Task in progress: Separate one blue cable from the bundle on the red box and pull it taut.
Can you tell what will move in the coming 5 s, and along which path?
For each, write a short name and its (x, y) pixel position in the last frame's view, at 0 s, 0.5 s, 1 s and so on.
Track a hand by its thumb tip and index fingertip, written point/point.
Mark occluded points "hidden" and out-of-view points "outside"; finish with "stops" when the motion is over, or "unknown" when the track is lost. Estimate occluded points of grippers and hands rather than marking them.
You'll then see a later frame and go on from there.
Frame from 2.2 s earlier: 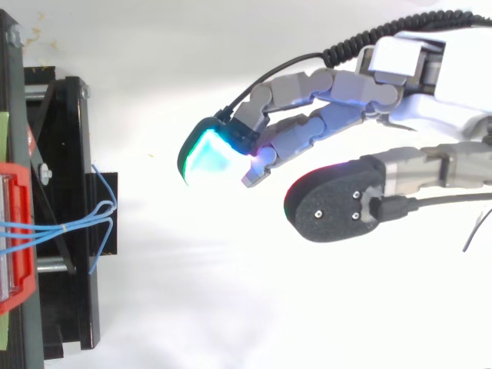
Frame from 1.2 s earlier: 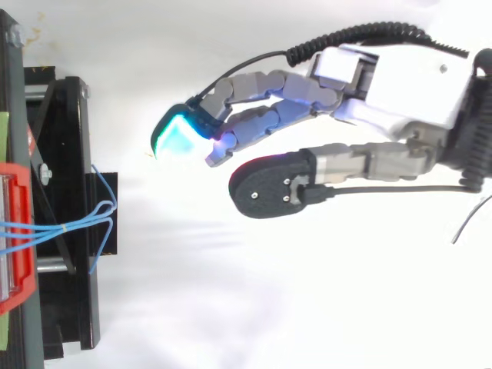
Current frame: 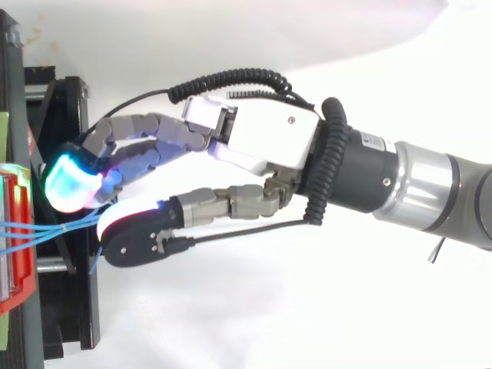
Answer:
blue cable bundle: (66, 227) (71, 265) (74, 287) (79, 288) (81, 315) (78, 342) (83, 323) (80, 318) (79, 308) (81, 280) (80, 274)
robot hand: (101, 234)/(61, 209) (98, 301)/(55, 271) (91, 332)/(52, 298) (93, 334)/(62, 307) (95, 357)/(70, 337) (85, 365)/(68, 364) (101, 363)/(84, 353) (89, 366)/(71, 359) (77, 360)/(60, 355) (71, 317)/(59, 312) (69, 289)/(56, 288)

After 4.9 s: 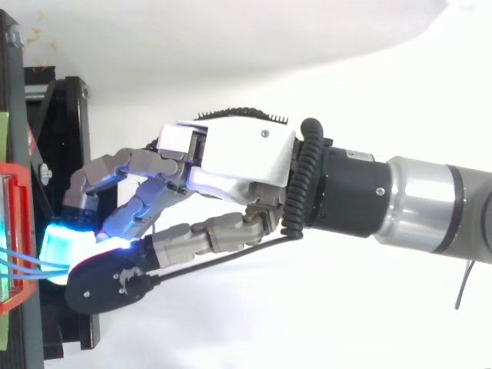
blue cable bundle: (80, 268) (81, 299) (84, 316) (82, 321) (84, 309) (85, 285) (86, 275) (87, 273) (89, 265) (89, 260) (90, 253)
robot hand: (68, 281)/(56, 281) (70, 321)/(58, 313) (100, 346)/(85, 339) (87, 360)/(64, 354) (81, 351)/(55, 350) (88, 317)/(69, 319) (79, 309)/(64, 309) (70, 311)/(57, 310) (89, 296)/(81, 294) (99, 288)/(91, 283) (93, 284)/(87, 278)

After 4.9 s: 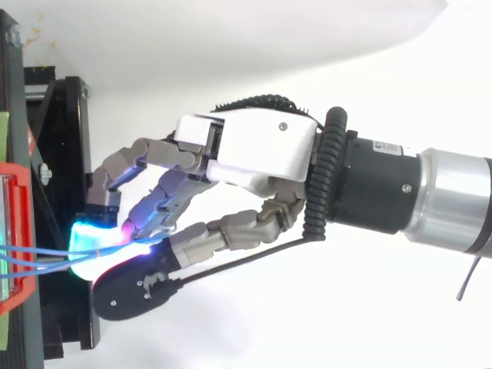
blue cable bundle: (89, 255) (95, 244) (95, 237) (95, 231) (91, 239) (94, 234) (94, 231) (95, 227) (98, 225) (110, 228) (110, 226)
robot hand: (95, 288)/(86, 279) (85, 266)/(91, 275) (87, 256)/(96, 265) (94, 258)/(97, 259) (85, 274)/(79, 273) (69, 266)/(68, 271) (76, 257)/(79, 263) (83, 248)/(90, 254) (92, 245)/(97, 248) (105, 263)/(92, 250) (91, 240)/(98, 244)

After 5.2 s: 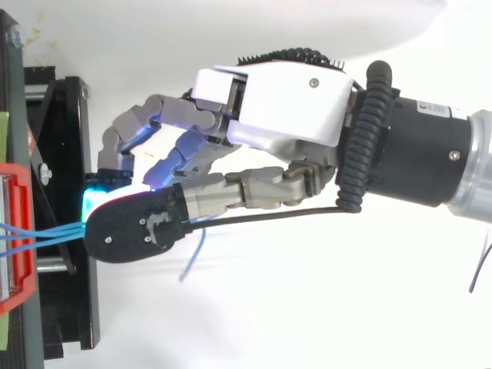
blue cable bundle: (111, 225) (121, 230) (132, 235) (135, 238) (116, 234) (119, 232) (123, 226) (121, 213) (117, 203) (115, 204) (115, 211)
robot hand: (86, 231)/(100, 241) (90, 235)/(105, 244) (94, 240)/(109, 246) (98, 246)/(113, 248) (105, 258)/(115, 252) (121, 266)/(113, 251) (124, 258)/(118, 247) (126, 235)/(132, 241) (118, 208)/(129, 226) (110, 206)/(113, 217) (104, 221)/(94, 214)

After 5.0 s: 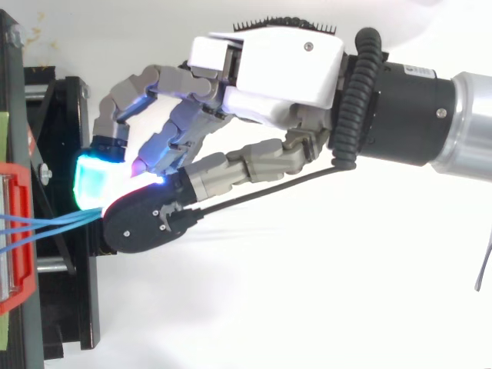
blue cable bundle: (115, 211) (115, 231) (115, 252) (114, 269) (115, 273) (120, 276) (122, 283) (118, 275) (126, 274) (129, 274) (121, 271)
robot hand: (104, 221)/(94, 214) (119, 248)/(103, 236) (128, 273)/(109, 259) (119, 288)/(104, 280) (121, 296)/(106, 283) (134, 299)/(116, 284) (140, 307)/(114, 288) (128, 291)/(109, 281) (148, 292)/(134, 278) (146, 291)/(140, 280) (123, 258)/(141, 274)

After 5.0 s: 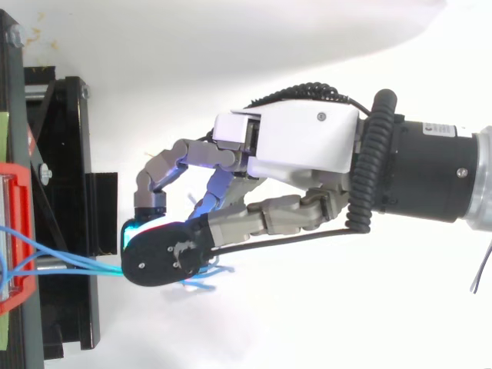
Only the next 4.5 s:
blue cable bundle: (121, 271) (121, 281) (104, 308) (83, 337) (85, 334) (96, 318) (107, 293) (107, 284) (107, 284) (111, 288)
robot hand: (123, 258)/(141, 274) (147, 292)/(147, 291) (131, 334)/(121, 330) (95, 361)/(87, 367) (104, 365)/(91, 366) (114, 343)/(95, 347) (123, 310)/(107, 307) (115, 288)/(105, 302) (113, 278)/(109, 303) (112, 269)/(122, 307)

